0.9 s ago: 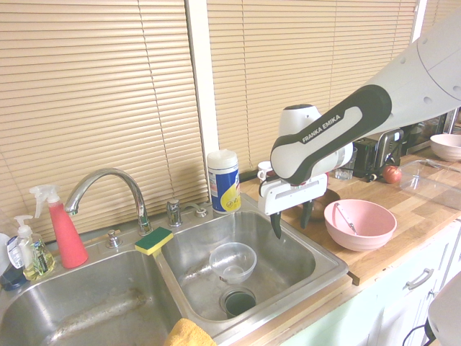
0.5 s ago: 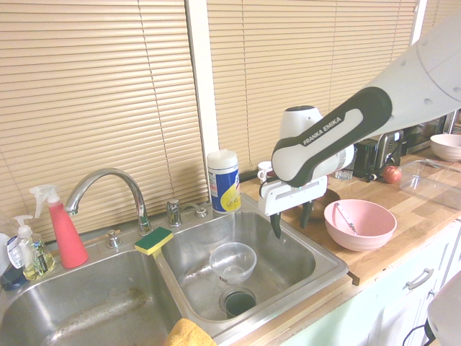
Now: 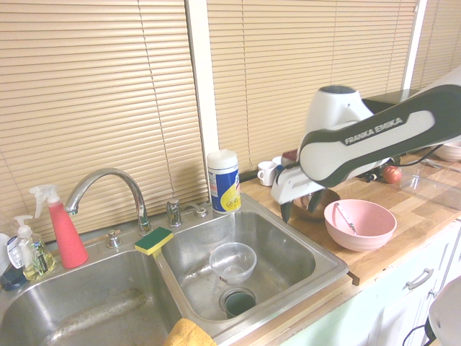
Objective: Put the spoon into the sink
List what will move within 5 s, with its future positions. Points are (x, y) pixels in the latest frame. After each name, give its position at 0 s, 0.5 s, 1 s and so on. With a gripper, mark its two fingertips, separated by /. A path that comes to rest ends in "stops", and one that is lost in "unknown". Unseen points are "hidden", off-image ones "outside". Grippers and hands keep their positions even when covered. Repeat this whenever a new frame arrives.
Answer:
metal spoon: (349, 223) (349, 223) (349, 223) (349, 223) (349, 223) (349, 224) (350, 224) (352, 224) (360, 218) (356, 206) (317, 202)
robot gripper: (286, 222)/(310, 212) (307, 204)/(333, 196) (329, 208)/(353, 202) (334, 222)/(356, 215) (333, 223)/(353, 217) (335, 224)/(351, 218) (339, 222)/(349, 218) (341, 221)/(348, 218) (345, 210)/(351, 207) (339, 193)/(345, 190) (300, 188)/(306, 185)

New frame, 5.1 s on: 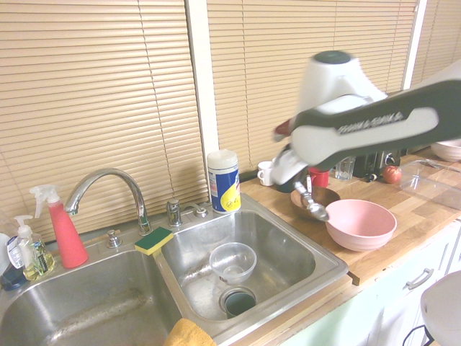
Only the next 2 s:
metal spoon: (311, 202) (257, 230) (259, 259) (246, 270) (236, 280)
robot gripper: (295, 187)/(300, 184) (237, 223)/(242, 218) (241, 254)/(246, 249) (234, 264)/(238, 258) (227, 272)/(232, 265)

